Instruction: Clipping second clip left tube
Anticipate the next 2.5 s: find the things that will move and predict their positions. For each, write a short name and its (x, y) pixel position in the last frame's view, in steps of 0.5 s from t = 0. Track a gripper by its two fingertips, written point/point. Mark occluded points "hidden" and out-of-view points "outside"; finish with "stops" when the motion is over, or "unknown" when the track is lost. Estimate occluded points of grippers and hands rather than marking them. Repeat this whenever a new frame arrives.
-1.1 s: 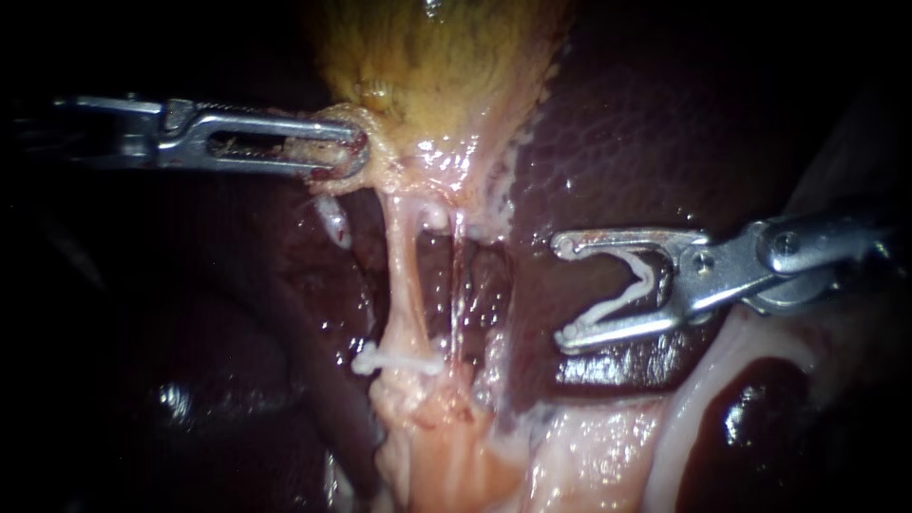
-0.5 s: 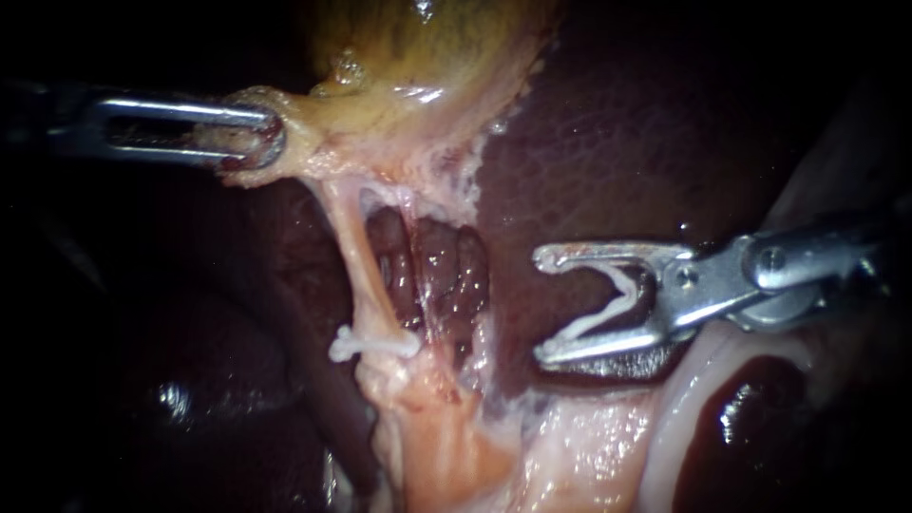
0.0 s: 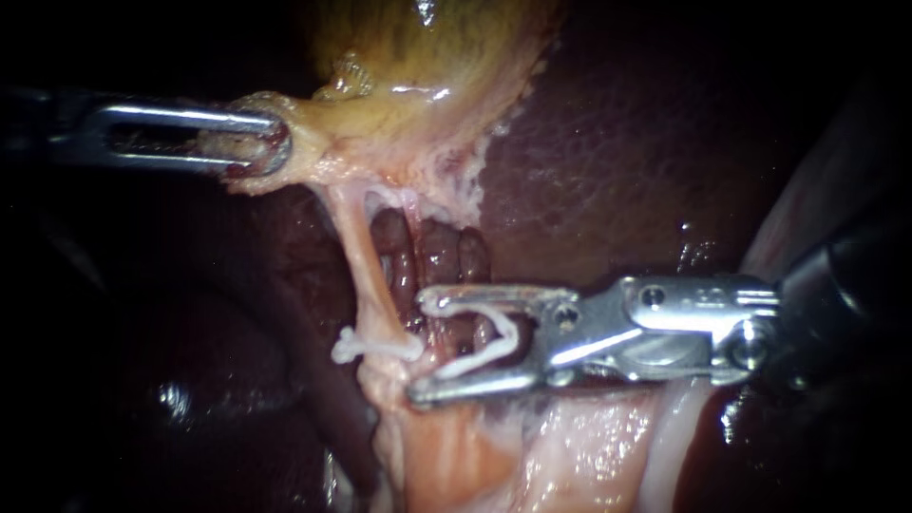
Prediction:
white surgical clip: (473, 343) (429, 316) (392, 332) (378, 370) (378, 368) (370, 368)
right gripper: (422, 299)/(410, 392) (380, 278)/(366, 365) (337, 296)/(327, 385) (320, 335)/(311, 422) (320, 345)/(316, 405) (312, 362)/(311, 383)

